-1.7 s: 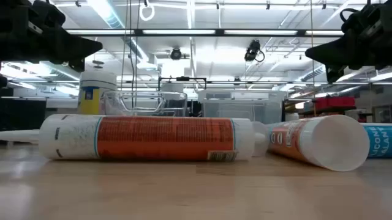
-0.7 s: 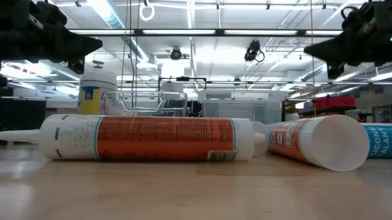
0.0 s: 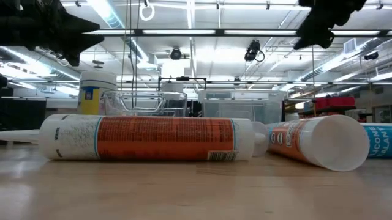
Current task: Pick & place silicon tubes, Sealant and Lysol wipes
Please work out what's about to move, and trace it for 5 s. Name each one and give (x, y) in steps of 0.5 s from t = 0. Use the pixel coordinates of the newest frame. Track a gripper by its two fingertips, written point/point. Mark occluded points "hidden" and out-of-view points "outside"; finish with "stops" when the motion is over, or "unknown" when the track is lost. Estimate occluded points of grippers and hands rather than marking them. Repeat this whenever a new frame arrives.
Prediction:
orange and white sealant tube: (311, 142) (311, 142) (311, 142) (311, 142) (311, 142) (311, 142) (311, 142) (311, 142) (310, 142) (305, 142) (303, 142)
blue and white silicone tube: (358, 140) (358, 140) (358, 140) (358, 140) (358, 140) (358, 140) (358, 140) (358, 139) (356, 137) (351, 123) (346, 114)
blue and white silicone tube: (244, 138) (244, 138) (244, 138) (244, 138) (244, 138) (244, 138) (244, 138) (244, 138) (242, 138) (236, 138) (234, 138)
robot's left gripper: (105, 40)/(100, 29) (105, 42)/(100, 30) (105, 47)/(100, 35) (105, 48)/(100, 36) (105, 48)/(100, 36) (103, 46)/(97, 34) stops
robot's right gripper: (297, 38)/(295, 51) (373, 87)/(358, 93) (376, 109)/(348, 111) outside/(356, 144) outside/(361, 152) outside/(371, 134) outside outside outside outside outside

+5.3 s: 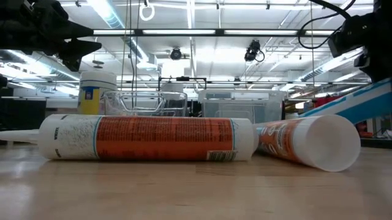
orange and white sealant tube: (138, 139) (138, 139) (138, 139) (138, 139) (138, 139) (138, 139) (138, 139) (138, 139) (138, 139) (138, 139) (113, 138)
orange and white sealant tube: (304, 142) (314, 142) (314, 142) (316, 142) (315, 142) (315, 142) (315, 142) (315, 142) (315, 142) (315, 142) (344, 140)
blue and white silicone tube: (345, 113) (331, 102) (323, 100) (311, 91) (287, 59) (271, 33) (268, 23) (281, 29) (278, 38) (281, 51) (286, 74)
blue and white silicone tube: (234, 138) (234, 138) (234, 138) (234, 138) (234, 138) (234, 138) (234, 138) (234, 138) (234, 138) (234, 138) (215, 138)
robot's left gripper: (102, 47)/(94, 34) (102, 47)/(94, 34) (102, 47)/(94, 34) (102, 47)/(94, 35) (102, 47)/(93, 35) (102, 41)/(94, 28) (105, 28)/(96, 13) (112, 45)/(104, 31) (112, 44)/(104, 30) (112, 46)/(104, 32) (112, 47)/(104, 33)
robot's right gripper: outside/(388, 106) (367, 91)/(360, 92) (355, 89)/(350, 90) (337, 82)/(335, 83) (308, 38)/(308, 43) outside/(295, 6) outside outside outside/(289, 4) outside/(291, 15) (304, 37)/(302, 53)

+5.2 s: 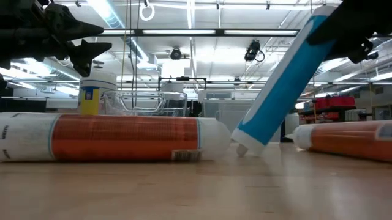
orange and white sealant tube: (103, 137) (102, 137) (101, 137) (100, 137) (99, 137) (97, 137) (91, 137) stops
orange and white sealant tube: (355, 140) hidden hidden hidden hidden hidden (297, 138) (303, 138) (316, 139) (326, 139) (332, 139)
blue and white silicone tube: (288, 82) (308, 117) (325, 144) (325, 145) (326, 145) (326, 144) (317, 119) (259, 60) (188, 25) (157, 15) (145, 13)
blue and white silicone tube: (208, 137) (206, 137) (205, 137) (205, 137) (206, 137) (204, 137) (198, 137) (199, 137) (207, 137) (220, 138) (234, 138)
robot's left gripper: (112, 47)/(104, 33) (112, 51)/(104, 37) (112, 52)/(104, 38) (112, 53)/(104, 39) (112, 53)/(104, 39) (112, 53)/(104, 40) (112, 54)/(104, 41) (111, 45)/(103, 30) (107, 18)/outside outside outside
robot's right gripper: (310, 43)/(307, 59) (316, 63)/(311, 88) (312, 72)/(316, 108) (319, 112)/(337, 133) (323, 154)/(361, 167) (368, 165)/(380, 166) (364, 137)/(365, 135) (279, 77)/(286, 77) (170, 33)/(184, 37) (133, 8)/(147, 17) outside/(134, 11)

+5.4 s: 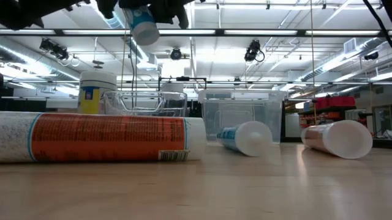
blue and white silicone tube: (136, 10) (138, 14) (138, 13) (140, 16) (139, 30) (144, 48) (152, 72) (153, 88) (150, 95) (151, 100) (153, 102)
blue and white silicone tube: (245, 138) (259, 138) (254, 138) (255, 138) stops
robot's left gripper: outside outside outside outside outside (153, 26)/(156, 20) (164, 60)/(170, 58) (163, 69)/(170, 67) (158, 74)/(165, 72) (161, 82)/(169, 80) (161, 83)/(169, 81)
robot's right gripper: (123, 4)/(135, 16) (127, 12)/(139, 21) (127, 10)/(138, 20) (129, 14)/(147, 28) (185, 48)/(199, 49) (218, 79)/(219, 79) (214, 84)/(214, 84) (215, 91)/(216, 91) (212, 89)/(212, 89) stops

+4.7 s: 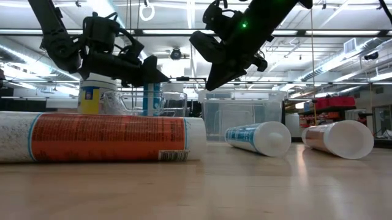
orange and white sealant tube: (337, 139) (337, 139) (337, 139) (337, 139) (337, 139) (337, 139) (337, 139) (337, 139) (339, 139) (346, 139) (352, 139)
blue and white silicone tube: (258, 138) (258, 138) (258, 138) (258, 138) (258, 138) (258, 138) (260, 138) (261, 138) (260, 130) (248, 91) (237, 51)
robot's left gripper: (162, 82)/(169, 80) (161, 83)/(169, 81) (160, 84)/(170, 81) (157, 73)/(169, 68) (147, 49)/(157, 42) (138, 38)/(144, 29) (136, 33)/(140, 23) (135, 33)/(140, 24) (135, 34)/(140, 24) (137, 20)/(134, 16) outside/(126, 6)
robot's right gripper: (209, 88)/(209, 88) (209, 88)/(209, 88) (209, 88)/(209, 88) (210, 89)/(210, 89) (218, 93)/(220, 93) (223, 106)/(246, 110) (232, 120)/(260, 125) (230, 140)/(259, 147) (246, 147)/(262, 149) (256, 114)/(270, 120) (218, 44)/(230, 62)

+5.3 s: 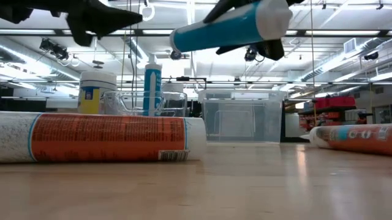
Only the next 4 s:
orange and white sealant tube: (356, 139) (365, 139) (372, 138) stops
blue and white silicone tube: (230, 28) (219, 14) (213, 8) (211, 7) (210, 7) (203, 9) (197, 16) (189, 12) (193, 9)
robot's left gripper: outside/(144, 19) outside/(170, 24) outside/(192, 34) (206, 1)/(200, 38) (205, 6)/(202, 31) (198, 14)/(198, 35) (191, 31)/(194, 47) (197, 23)/(206, 21) (201, 24)/(211, 16)
robot's right gripper: (206, 24)/(216, 47) (195, 6)/(204, 31) outside/(201, 22) outside/(199, 19) outside/(199, 19) outside/(202, 25) outside/(250, 11) outside/(252, 14) outside

